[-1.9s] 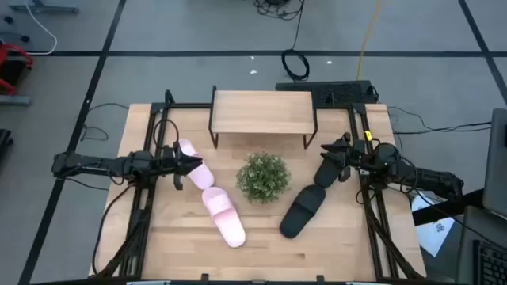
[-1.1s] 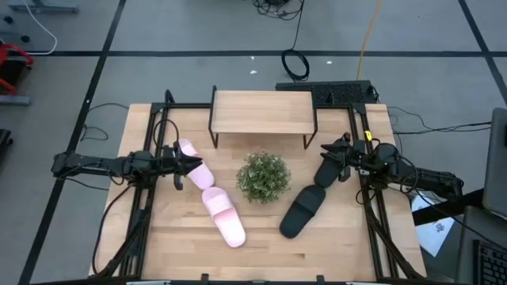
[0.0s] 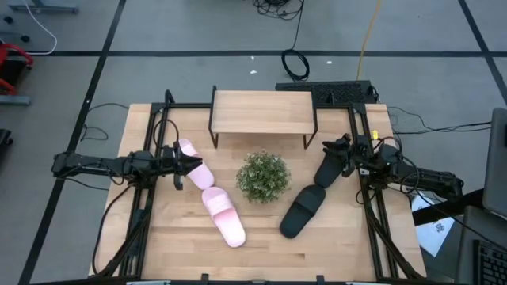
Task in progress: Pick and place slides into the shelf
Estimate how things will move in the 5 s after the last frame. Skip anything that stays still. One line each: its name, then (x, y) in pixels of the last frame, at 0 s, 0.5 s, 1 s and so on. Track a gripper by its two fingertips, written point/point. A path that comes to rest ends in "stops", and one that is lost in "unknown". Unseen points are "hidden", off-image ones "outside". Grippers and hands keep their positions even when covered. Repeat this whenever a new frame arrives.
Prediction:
robot's left gripper: (203, 161)/(203, 164) (203, 161)/(203, 164) (196, 151)/(196, 153) (170, 132)/(168, 135) (196, 137)/(197, 140) (183, 159)/(185, 162) (194, 165)/(196, 168) (188, 160)/(195, 168) (188, 166)/(197, 175) (184, 161)/(194, 169) (184, 160)/(193, 169)
robot's right gripper: (321, 150)/(321, 145) (335, 138)/(332, 134) (358, 130)/(354, 124) (364, 129)/(360, 123) (365, 123)/(362, 116) (354, 123)/(352, 116) stops

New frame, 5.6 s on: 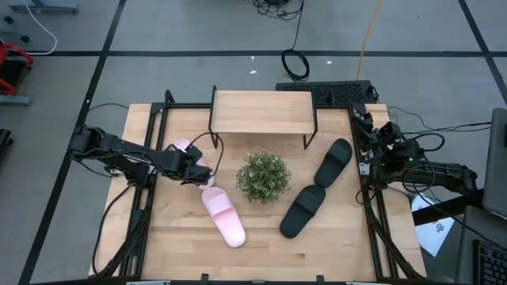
pink slide sandal: (193, 165) (194, 164) (190, 162) (189, 161) (187, 162) (187, 162) (194, 157) (205, 140) (224, 108) (231, 98) (231, 102)
robot's left gripper: (186, 157)/(195, 166) (185, 158)/(193, 167) (179, 155)/(187, 163) (178, 153)/(185, 160) (181, 153)/(182, 154) (175, 152)/(175, 152) (186, 147)/(186, 147) (196, 125)/(196, 125) (223, 86)/(223, 86) (229, 86)/(229, 86) (230, 89)/(230, 89)

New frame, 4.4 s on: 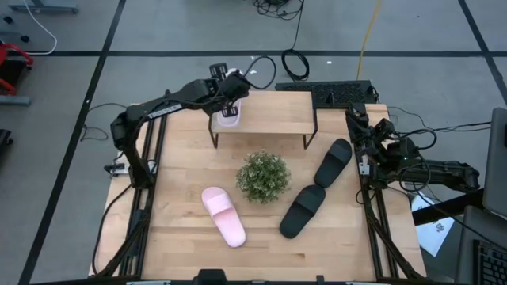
pink slide sandal: (231, 97) (232, 101) (230, 105) (229, 106) (227, 107) stops
robot's left gripper: (229, 84)/(229, 84) (230, 88)/(230, 88) (229, 93)/(229, 93) (225, 95)/(225, 95) (226, 94)/(226, 94) (227, 97)/(227, 97) (226, 96)/(226, 97) (227, 97)/(227, 98) (224, 93)/(226, 98) (226, 95)/(227, 99) (227, 96)/(228, 101)

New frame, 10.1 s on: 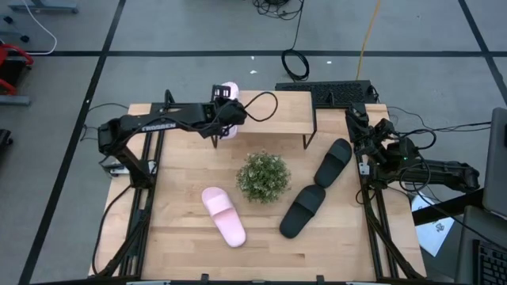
robot's left gripper: (228, 100)/(228, 105) (218, 124)/(219, 130) (214, 179)/(215, 185) (222, 216)/(224, 221) (219, 222)/(221, 227) (214, 218)/(217, 223) (216, 220)/(219, 224) (217, 219)/(219, 224) (215, 216)/(218, 220) (214, 213)/(217, 218) (212, 211)/(216, 215)
robot's right gripper: (347, 115)/(347, 110) (347, 115)/(346, 110) (347, 119)/(347, 113) (349, 123)/(347, 117) (348, 128)/(346, 121) (345, 133)/(343, 125) stops

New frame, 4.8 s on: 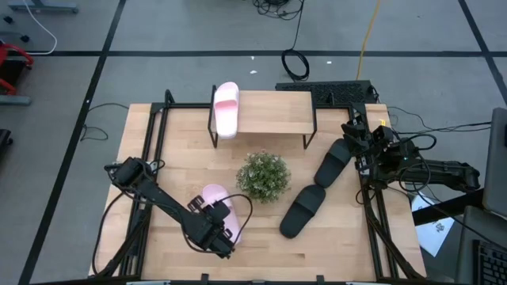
pink slide sandal: (222, 215) (219, 212) (218, 210) (216, 208) (216, 210) (217, 213) (217, 194) (220, 156) (236, 107) (250, 95) (259, 97)
robot's left gripper: (213, 211)/(216, 215) (208, 207)/(211, 211) (206, 202)/(210, 206) (210, 203)/(210, 203) (208, 204)/(208, 204) (206, 208)/(206, 208) (208, 190)/(208, 190) (211, 147)/(211, 147) (221, 89)/(221, 89) (247, 76)/(247, 76) (251, 87)/(251, 87)
robot's right gripper: (345, 133)/(343, 125) (345, 133)/(343, 125) (345, 133)/(343, 125) (345, 133)/(343, 125) (345, 133)/(343, 125) (345, 133)/(343, 125) (345, 133)/(343, 125) (343, 126)/(342, 119) (345, 117)/(346, 111) stops

